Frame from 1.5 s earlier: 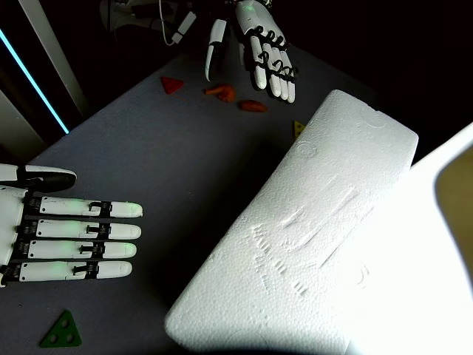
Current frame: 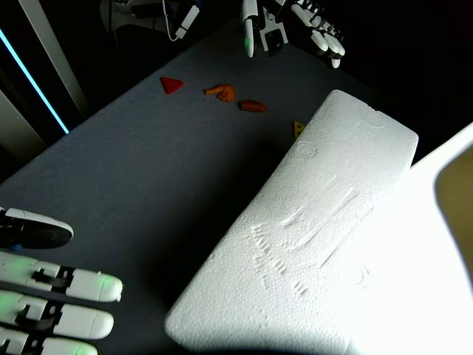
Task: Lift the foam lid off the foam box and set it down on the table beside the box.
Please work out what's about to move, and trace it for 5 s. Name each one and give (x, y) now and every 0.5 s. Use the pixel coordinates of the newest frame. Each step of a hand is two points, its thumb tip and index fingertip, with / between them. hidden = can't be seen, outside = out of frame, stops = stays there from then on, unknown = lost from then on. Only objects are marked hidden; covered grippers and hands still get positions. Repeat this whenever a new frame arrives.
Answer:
white foam lid: (312, 230) (312, 230) (312, 230) (312, 230) (312, 230) (313, 230) (317, 231) (317, 223) (301, 200) (256, 170) (216, 147)
left robot hand: (73, 233)/(122, 288) (105, 259)/(135, 312) (137, 285)/(148, 336) (165, 301)/(163, 354) (177, 280)/(181, 354) (181, 277)/(186, 354) (185, 280)/(188, 354) (183, 264)/(180, 354) (155, 241)/(157, 350) (90, 201)/(132, 320) (52, 172)/(89, 258)
right robot hand: (250, 57)/(326, 50) (266, 75)/(348, 71) (283, 92)/(369, 92) (296, 108)/(385, 109) (293, 116)/(377, 109) (296, 118)/(378, 111) (301, 120)/(379, 109) (303, 109)/(382, 93) (296, 82)/(382, 56) (271, 55)/(354, 28) (254, 37)/(330, 17)

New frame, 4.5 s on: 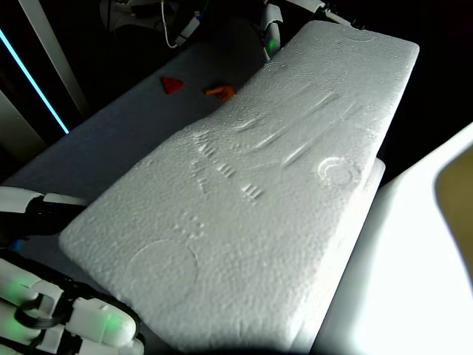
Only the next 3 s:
white foam lid: (260, 173) (218, 147) (195, 149) (177, 158) (180, 185) (183, 200) (182, 201)
left robot hand: (95, 205)/(137, 328) (53, 172)/(90, 259) (48, 174)/(86, 248) (48, 182)/(87, 247) (57, 200)/(95, 264) (54, 204)/(90, 274) (60, 183)/(102, 241)
right robot hand: (272, 58)/(356, 30) (257, 36)/(333, 15) (230, 45)/(301, 35) (210, 57)/(278, 58) (212, 77)/(276, 89) (218, 78)/(284, 94) (223, 61)/(297, 67)

